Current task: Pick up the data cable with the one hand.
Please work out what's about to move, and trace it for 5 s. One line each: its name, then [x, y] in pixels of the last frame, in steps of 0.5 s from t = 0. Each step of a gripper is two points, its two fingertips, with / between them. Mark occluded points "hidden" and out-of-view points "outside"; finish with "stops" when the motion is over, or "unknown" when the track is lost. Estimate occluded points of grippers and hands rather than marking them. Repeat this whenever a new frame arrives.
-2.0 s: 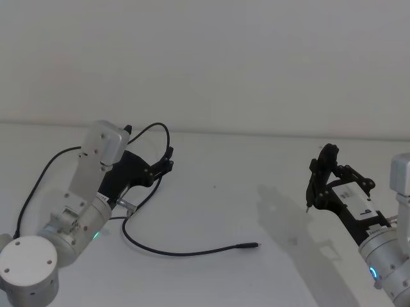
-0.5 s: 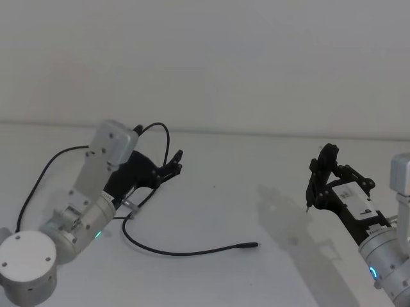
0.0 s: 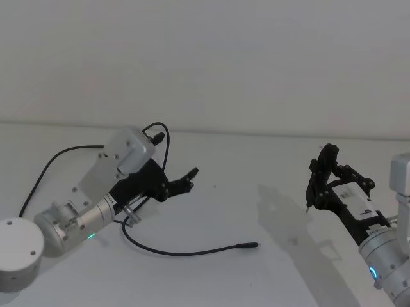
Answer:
left gripper: [163, 134]/[197, 169] [176, 153]/[198, 198] [180, 170]/[196, 216] [183, 186]/[195, 235] [187, 196]/[197, 245] [191, 202]/[201, 250] [196, 209]/[205, 255] [199, 215]/[207, 254] [202, 221]/[209, 250] [203, 229]/[206, 241] [203, 232]/[204, 238]

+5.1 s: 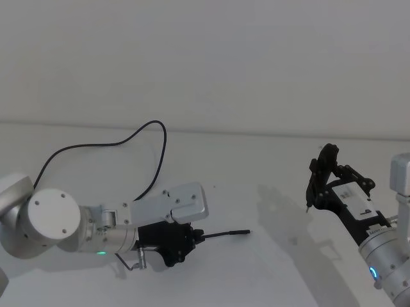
black data cable: [122, 186] [125, 184] [128, 180] [131, 177] [131, 174] stops
black voltage tester pen: [322, 174] [325, 167] [341, 156] [354, 147] [350, 149] [335, 151] [329, 150] [327, 152] [327, 152] [325, 149] [324, 148]
left gripper: [203, 232]/[204, 238] [209, 227]/[210, 233] [214, 213]/[215, 219] [218, 200]/[220, 207] [217, 195]/[219, 201] stops
right gripper: [314, 161]/[334, 166] [318, 152]/[339, 159] [338, 140]/[355, 148] [354, 131]/[368, 138] [353, 130]/[364, 136] [339, 132]/[348, 136] [333, 132]/[342, 135] [331, 134]/[340, 138] [331, 134]/[339, 137] [328, 131]/[336, 134] [326, 130]/[335, 133]

